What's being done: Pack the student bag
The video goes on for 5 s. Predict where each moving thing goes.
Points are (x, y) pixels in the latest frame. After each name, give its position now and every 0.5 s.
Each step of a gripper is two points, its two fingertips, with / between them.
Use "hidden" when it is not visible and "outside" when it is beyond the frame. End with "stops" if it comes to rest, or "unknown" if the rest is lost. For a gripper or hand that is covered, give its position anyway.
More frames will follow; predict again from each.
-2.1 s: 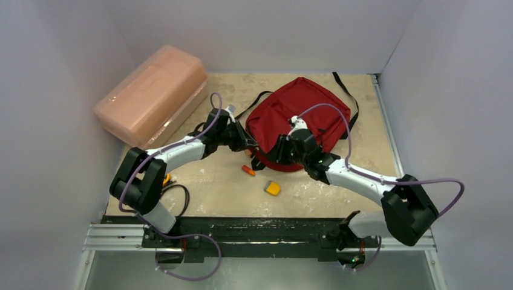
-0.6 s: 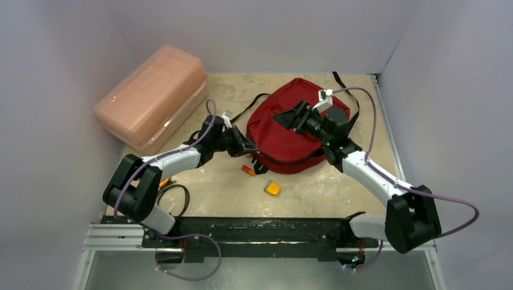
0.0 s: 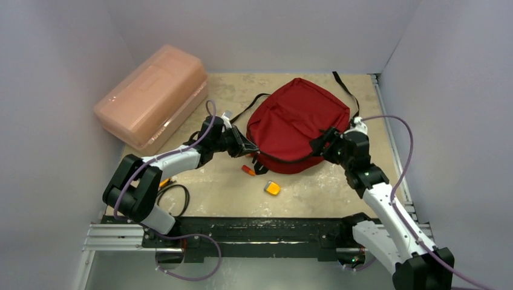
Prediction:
robot's right gripper: (310, 142)/(322, 149) (294, 165)/(300, 167) (288, 142)/(296, 143) (287, 152)/(294, 152) (282, 169)/(289, 169) (280, 169)/(289, 167) (261, 161)/(271, 167) (252, 158)/(261, 165) (250, 155)/(257, 159) (254, 153)/(264, 162) (261, 156)/(267, 166)

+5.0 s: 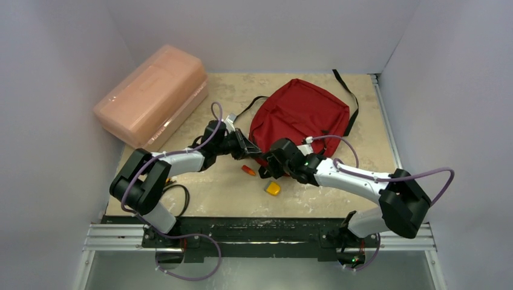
robot's left gripper: (260, 151)/(261, 151) (260, 151)/(261, 150) (260, 151)/(261, 150) (254, 149)/(254, 148) (245, 138)/(246, 138) (254, 162)/(263, 157) (264, 156)/(269, 149) (264, 151)/(265, 150) (268, 150)/(268, 150) (272, 154)/(272, 154) (267, 159)/(268, 159)
robot's right gripper: (262, 156)/(267, 166) (260, 152)/(265, 162) (261, 158)/(261, 158) (267, 166)/(267, 166) (290, 171)/(290, 171) (289, 158)/(289, 158) (292, 161)/(292, 161) (314, 160)/(314, 160) (323, 155)/(323, 155) (317, 148)/(317, 148) (329, 152)/(329, 152)

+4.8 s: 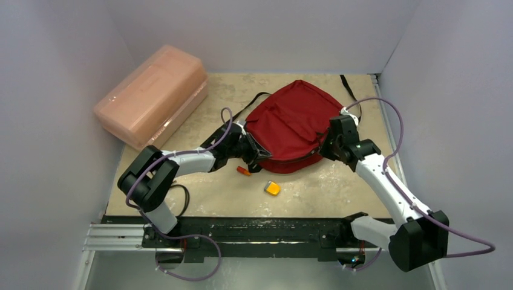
robot's left gripper: (270, 156)/(271, 155) (273, 159)/(274, 159) (288, 171)/(291, 170) (275, 166)/(285, 166) (291, 140)/(299, 139) (288, 150)/(294, 149) (290, 153)/(295, 152) (292, 154)/(296, 153) (292, 154)/(296, 153) (287, 153)/(295, 152) (287, 129)/(295, 127)
robot's right gripper: (321, 151)/(321, 151) (335, 148)/(335, 149) (321, 124)/(338, 136) (321, 131)/(330, 139) (326, 134)/(328, 135) (327, 133)/(327, 133) (323, 125)/(323, 125) (289, 110)/(289, 110) (270, 107)/(270, 107) (289, 107)/(303, 111) (291, 131)/(302, 134)

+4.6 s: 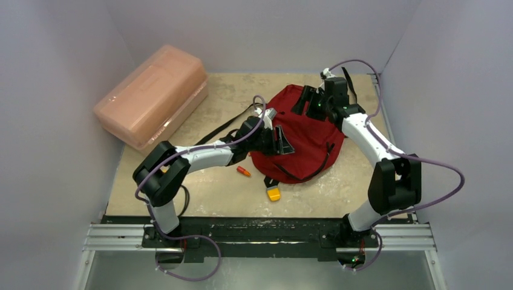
yellow and grey sharpener: (273, 194) (273, 194) (273, 194) (273, 194) (273, 194) (273, 194) (273, 194) (273, 194) (273, 194) (272, 193) (271, 178)
robot's left gripper: (285, 151)/(294, 151) (289, 121)/(295, 119) (290, 131)/(292, 131) (289, 132)/(290, 131) (288, 132)/(290, 131) (289, 132)/(291, 131) (277, 129)/(287, 127) (255, 179)/(274, 183) (257, 189)/(279, 187) (265, 193)/(279, 190) (262, 187)/(273, 186)
robot's right gripper: (292, 111)/(306, 115) (291, 131)/(300, 133) (294, 134)/(300, 136) (291, 124)/(310, 121) (303, 130)/(316, 122) (319, 111)/(319, 111) (314, 112)/(314, 112) (310, 113)/(310, 113) stops

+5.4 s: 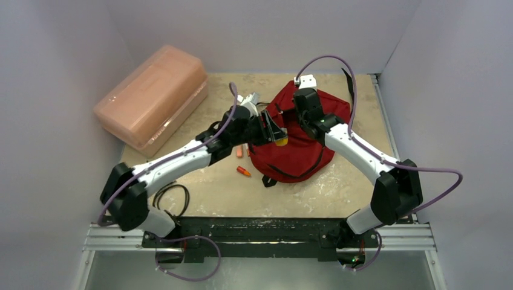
yellow and grey sharpener: (281, 138) hidden hidden hidden (297, 119) (297, 119) (297, 119) (297, 119) (296, 119) (296, 119) hidden
short red and orange marker: (244, 171) (244, 171) (244, 171) (244, 171) (244, 171) (244, 171) (244, 171) (237, 172) (240, 161) (281, 133) (294, 125)
robot's left gripper: (279, 138)/(286, 135) (294, 124)/(300, 119) (292, 118)/(303, 109) (279, 131)/(293, 124) (222, 168)/(239, 160) (228, 184)/(242, 173) (238, 172)/(245, 165) (237, 172)/(239, 170) (229, 155)/(232, 154) (281, 127)/(283, 126) (291, 121)/(293, 119)

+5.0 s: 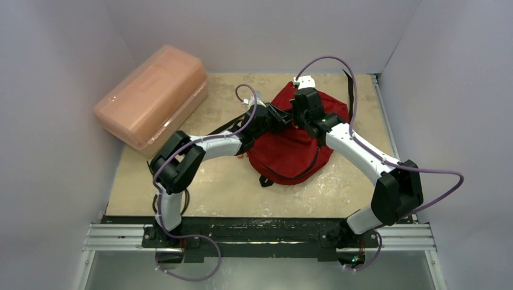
orange highlighter with grey cap: (239, 145) (239, 145) (239, 145) (239, 145) (239, 145) (238, 145) (237, 143) (289, 148) (300, 133) (297, 120) (299, 119)
robot's left gripper: (292, 119)/(293, 117) (289, 122)/(297, 111) (269, 139)/(281, 134) (231, 146)/(247, 142) (236, 145)/(245, 143) (234, 147)/(240, 146) (237, 143)/(239, 142) (296, 154)/(298, 153) (302, 136)/(303, 134) (293, 118)/(298, 110) (281, 134)/(290, 128)
robot's right gripper: (299, 115)/(299, 115) (300, 114)/(300, 114) (307, 113)/(307, 113) (317, 114)/(317, 114) (312, 115)/(312, 115) (310, 115)/(310, 115) stops

